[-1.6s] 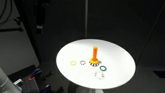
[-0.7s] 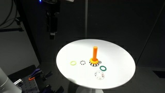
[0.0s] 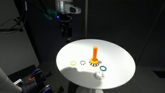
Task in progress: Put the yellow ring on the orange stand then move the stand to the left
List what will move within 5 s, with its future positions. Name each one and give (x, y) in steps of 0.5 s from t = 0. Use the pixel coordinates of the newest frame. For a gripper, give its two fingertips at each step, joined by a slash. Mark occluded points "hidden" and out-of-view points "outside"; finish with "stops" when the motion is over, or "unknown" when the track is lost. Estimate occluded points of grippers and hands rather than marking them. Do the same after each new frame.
yellow ring: (73, 63) (73, 63) (73, 63) (73, 63) (73, 63) (73, 63) (73, 63) (73, 63) (73, 63) (73, 63) (74, 60)
gripper: (68, 43)/(63, 38) (70, 44)/(66, 39) (70, 46)/(66, 41) (73, 53)/(69, 48) (74, 57)/(70, 53) (74, 60)/(69, 57) (75, 62)/(70, 58) (76, 63)/(71, 60) (76, 63)/(72, 60) (76, 63)/(73, 61) (77, 61)/(74, 59)

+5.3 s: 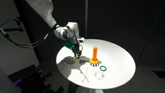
yellow ring: (75, 58) (79, 54) (84, 49) (89, 45) (92, 44) (94, 45) (95, 47) (94, 56) (94, 60) (94, 60) (93, 58)
gripper: (79, 59)/(76, 57) (83, 54)/(80, 52) (88, 49)/(85, 47) (93, 45)/(90, 43) (96, 44)/(93, 42) (99, 45)/(96, 43) (100, 47)/(97, 45) (98, 49)/(95, 47) (99, 51)/(94, 47) (97, 52)/(94, 49) (96, 51)/(94, 49)

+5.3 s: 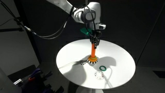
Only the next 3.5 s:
yellow ring: (93, 57) (88, 56) (82, 57) (76, 58) (75, 59) stops
orange stand with striped base: (93, 55) (88, 53) (82, 55) (76, 56) (75, 57) stops
gripper: (95, 49)/(93, 47) (90, 47)/(88, 45) (82, 48)/(79, 46) (77, 49)/(75, 48) (76, 51)/(73, 49) (76, 50)/(71, 47) (74, 48)/(68, 45) (74, 47)/(69, 45)

